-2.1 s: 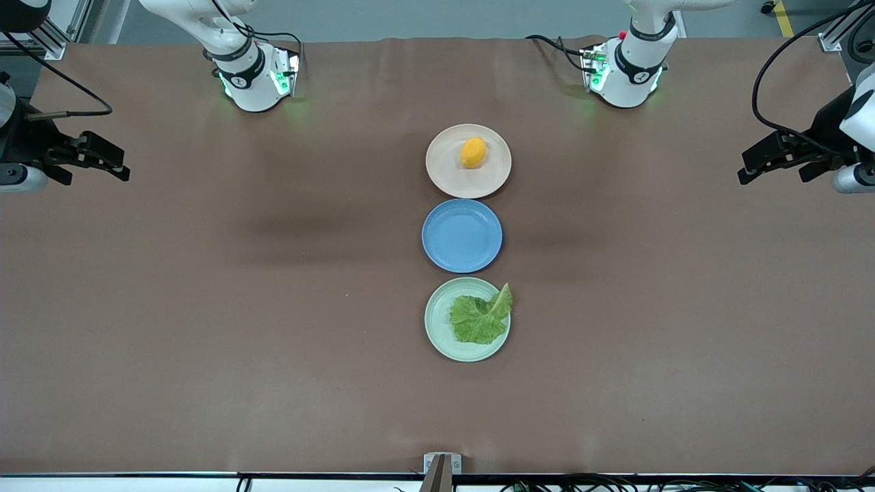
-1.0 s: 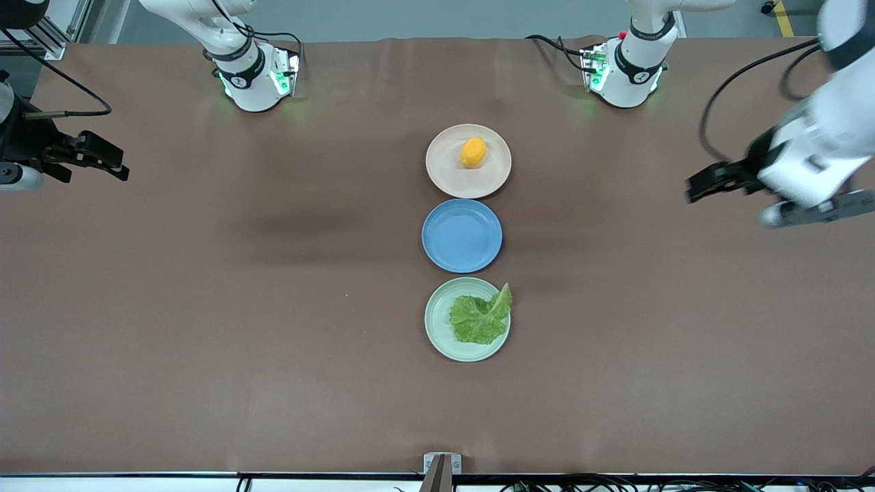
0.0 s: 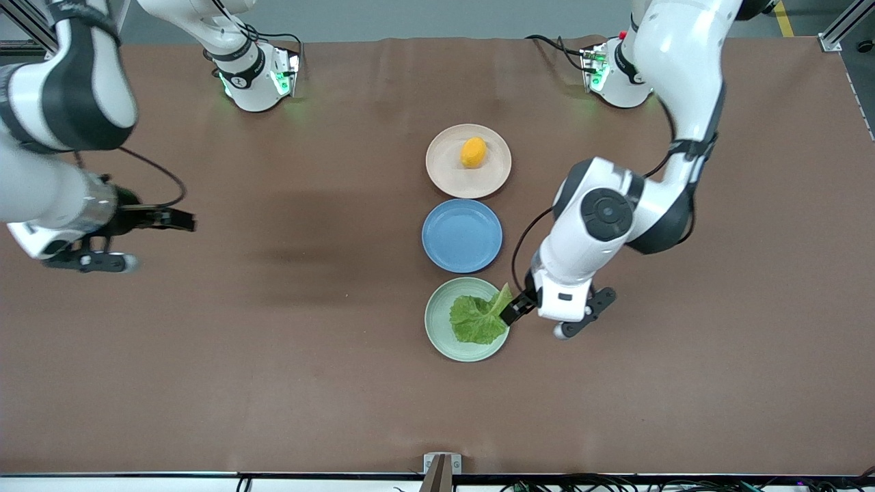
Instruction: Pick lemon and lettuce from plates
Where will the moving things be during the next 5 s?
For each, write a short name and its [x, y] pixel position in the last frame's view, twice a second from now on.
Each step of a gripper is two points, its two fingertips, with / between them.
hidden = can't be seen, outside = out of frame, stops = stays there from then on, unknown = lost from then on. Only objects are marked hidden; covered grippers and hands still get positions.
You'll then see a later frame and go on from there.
yellow lemon: [473, 152] [473, 152] [473, 152] [473, 152] [473, 152] [468, 155] [431, 176] [393, 198] [327, 226] [252, 256] [245, 264]
green lettuce leaf: [480, 316] [480, 316] [480, 316] [480, 316] [480, 316] [480, 316] [485, 319] [489, 322] [540, 303] [604, 278] [630, 250]
robot's left gripper: [510, 320]/[540, 295] [470, 344]/[488, 313] [467, 337]/[469, 302] [471, 335]/[473, 300] [474, 326]/[476, 293] [471, 320]/[474, 294] [469, 308]/[470, 304] [472, 313]/[472, 310] [521, 297]/[521, 294] [596, 265]/[598, 263] [629, 236]/[632, 235]
robot's right gripper: [147, 223]/[193, 225] [305, 175]/[347, 186] [417, 142]/[452, 154] [447, 144]/[478, 156] [455, 145]/[485, 157] [460, 146]/[486, 158] [463, 156]/[483, 165] [405, 179]/[431, 187] [282, 249]/[308, 251] [230, 259]/[255, 257] [235, 263]/[259, 259]

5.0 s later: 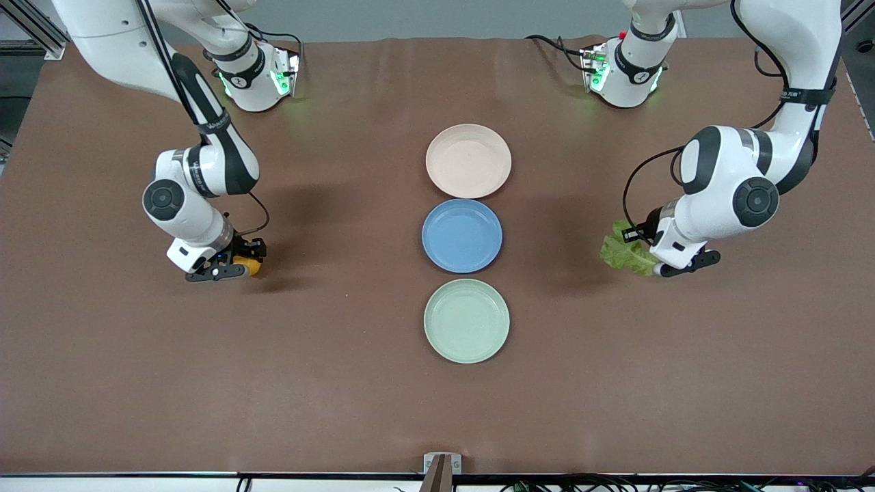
robot's left gripper: [629, 236]/[632, 235] [634, 234]/[637, 234] [629, 238]/[647, 239] [639, 240]/[677, 240] [674, 224]/[719, 223] [720, 204]/[773, 203] [744, 198]/[800, 195] [744, 199]/[800, 197] [733, 201]/[789, 199] [740, 201]/[796, 199] [740, 201]/[797, 199]
robot's right gripper: [235, 263]/[258, 259] [233, 265]/[255, 260] [226, 265]/[260, 257] [200, 269]/[238, 264] [135, 260]/[180, 255] [94, 259]/[143, 254] [90, 243]/[140, 238] [87, 212]/[139, 206] [79, 193]/[132, 188] [65, 179]/[120, 174] [66, 186]/[121, 180]

